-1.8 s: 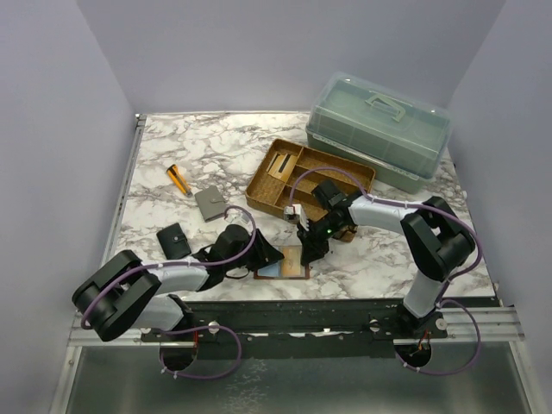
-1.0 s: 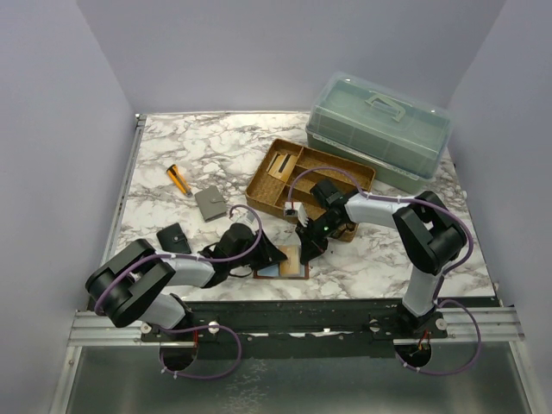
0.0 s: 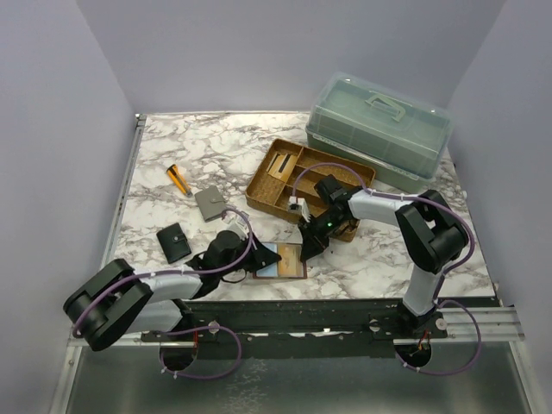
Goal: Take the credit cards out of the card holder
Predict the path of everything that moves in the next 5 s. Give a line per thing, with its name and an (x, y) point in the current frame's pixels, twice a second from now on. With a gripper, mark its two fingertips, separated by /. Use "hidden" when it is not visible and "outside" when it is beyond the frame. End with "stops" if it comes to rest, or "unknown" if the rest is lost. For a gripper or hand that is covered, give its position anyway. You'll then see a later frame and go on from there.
brown leather card holder: (280, 260) (277, 256) (278, 250) (281, 247) (285, 248) (291, 249) (296, 250) (295, 251) (288, 249) (289, 248) (293, 249)
gold credit card: (289, 260) (287, 256) (288, 250) (292, 247) (297, 248) (301, 249) stops
robot's left gripper: (281, 257)/(281, 257) (277, 254)/(277, 254) (281, 247)/(281, 247) (285, 244)/(285, 244) (292, 247)/(292, 247) (294, 247)/(294, 247) (296, 247)/(299, 248) (298, 247)/(298, 247) (283, 246)/(283, 246) (290, 248)/(297, 250) (285, 248)/(296, 251)
robot's right gripper: (301, 260)/(301, 257) (300, 250)/(299, 247) (300, 245)/(299, 242) stops

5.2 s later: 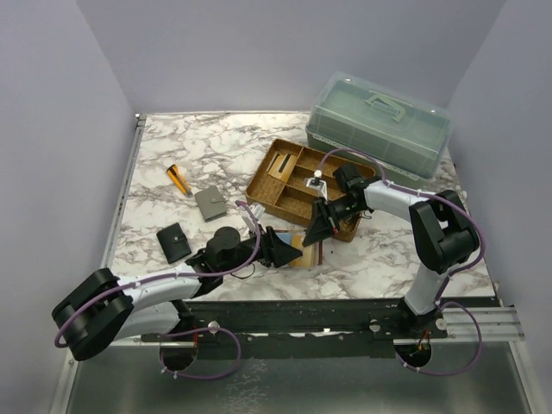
brown leather card holder: (296, 249) (295, 253) (294, 254) (287, 248) (285, 245) (286, 244) (288, 243) (286, 244) stops
gold credit card: (303, 251) (302, 252) (301, 252) (294, 248) (292, 246) (292, 245) (294, 245) (293, 245) (290, 245) (282, 242) (275, 234)
robot's left gripper: (294, 249)/(301, 251) (301, 252)/(301, 252) (294, 251)/(294, 251) (287, 246)/(287, 246) (282, 242)/(282, 242) (286, 243)/(289, 243) (289, 242)/(291, 242) (291, 243)/(291, 243) (282, 242)/(282, 242) (275, 240)/(275, 240) (267, 238)/(267, 238)

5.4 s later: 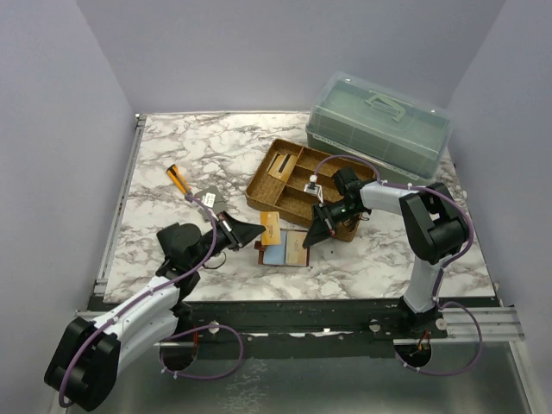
brown leather card holder: (285, 248) (285, 249) (285, 249) (285, 250) (286, 251) (286, 252) (286, 252) (286, 253) (286, 254) (290, 264) (293, 271)
gold credit card: (270, 228) (264, 179) (273, 162) (277, 165) stops
robot's left gripper: (264, 226)/(264, 226) (257, 175)/(257, 175) (267, 155)/(267, 155) (272, 160)/(276, 160) (249, 138)/(267, 137) (243, 201)/(260, 196) (269, 235)/(285, 235) (276, 244)/(296, 246) (279, 254)/(298, 256) (280, 256)/(299, 258) (279, 262)/(295, 260)
robot's right gripper: (303, 245)/(303, 245) (303, 248)/(303, 247) (303, 248)/(303, 248) (303, 248)/(303, 248) (303, 249)/(304, 248) (303, 249)/(303, 249) (303, 250)/(303, 250) (302, 251)/(302, 250) (302, 250)/(302, 250) (294, 258)/(295, 257) (290, 267)/(289, 264)

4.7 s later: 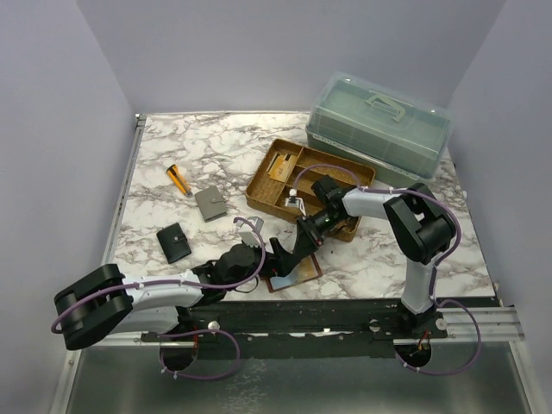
brown leather card holder: (292, 270) (293, 272) (293, 272) (293, 272) (290, 262) (286, 253) (292, 250) (296, 247) (295, 244) (296, 246) (298, 249)
gold credit card with black stripe: hidden hidden (280, 273) (279, 270) (281, 261) (283, 253) (289, 251) (292, 247) (293, 245) (293, 247) (294, 250)
robot's left gripper: (280, 257)/(299, 258) (275, 263)/(291, 260) (275, 262)/(286, 257) (275, 261)/(275, 261) (274, 251)/(274, 251) (278, 246)/(278, 246) (286, 244)/(286, 244) (284, 239)/(284, 239) (266, 234)/(266, 234) (284, 246)/(289, 248) (279, 244)/(286, 245)
robot's right gripper: (292, 261)/(292, 260) (290, 267)/(289, 265) (289, 267)/(288, 265) (291, 262)/(291, 259) (297, 248)/(295, 244) (296, 249)/(294, 247) (296, 249)/(294, 246) (294, 246)/(294, 246) (296, 243)/(295, 243) (296, 245)/(296, 245) (297, 249)/(297, 249)

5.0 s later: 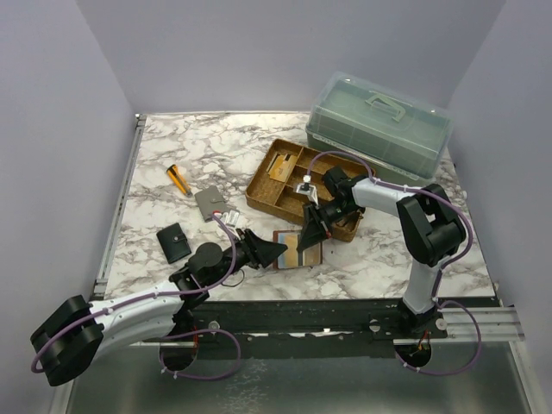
brown leather card holder: (298, 249) (298, 250) (297, 250) (295, 248) (294, 248) (297, 248) (295, 248) (295, 246) (287, 242) (267, 245) (264, 256)
gold credit card with black stripe: (294, 250) (295, 250) (294, 251) (292, 249) (292, 248) (292, 249) (292, 249) (292, 246) (293, 242) (297, 239) (287, 199)
robot's left gripper: (279, 244)/(286, 245) (281, 246)/(287, 246) (289, 249)/(289, 249) (275, 243)/(275, 243) (279, 247)/(281, 247) (280, 244)/(285, 244) (289, 245)/(289, 245) (286, 239)/(286, 239) (280, 237)/(280, 237) (268, 235)/(268, 235) (259, 254)/(259, 254)
robot's right gripper: (297, 249)/(297, 249) (297, 250)/(297, 250) (297, 250)/(297, 249) (296, 248)/(296, 248) (296, 248)/(296, 248) (297, 250)/(297, 249) (297, 250)/(297, 249) (297, 247)/(295, 247) (297, 245)/(297, 245) (300, 243)/(300, 243) (293, 205)/(293, 205)

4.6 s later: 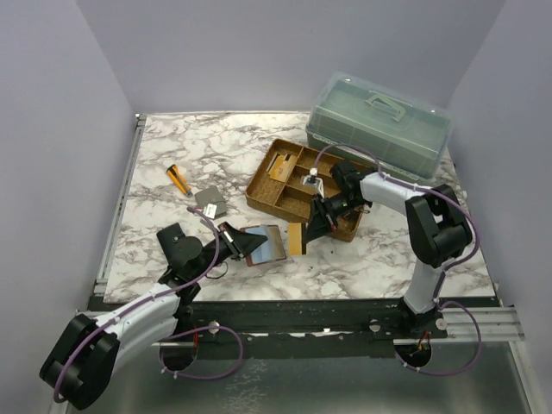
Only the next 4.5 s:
brown leather card holder: (263, 246) (264, 258) stops
gold credit card with black stripe: (298, 239) (285, 189) (280, 166) stops
robot's left gripper: (266, 237)/(266, 237) (257, 253)/(257, 253) (252, 245)/(256, 242) (249, 241)/(255, 237) (241, 229)/(253, 225) (235, 219)/(257, 214) (235, 191)/(259, 188) (232, 191)/(256, 188) stops
robot's right gripper: (302, 240)/(302, 240) (290, 196)/(290, 196) (282, 166)/(283, 166) (282, 159)/(286, 158) (282, 161)/(285, 159) (324, 186)/(328, 162) (381, 170)/(394, 156) (386, 163)/(400, 153) (396, 152)/(410, 148) (397, 151)/(412, 147)

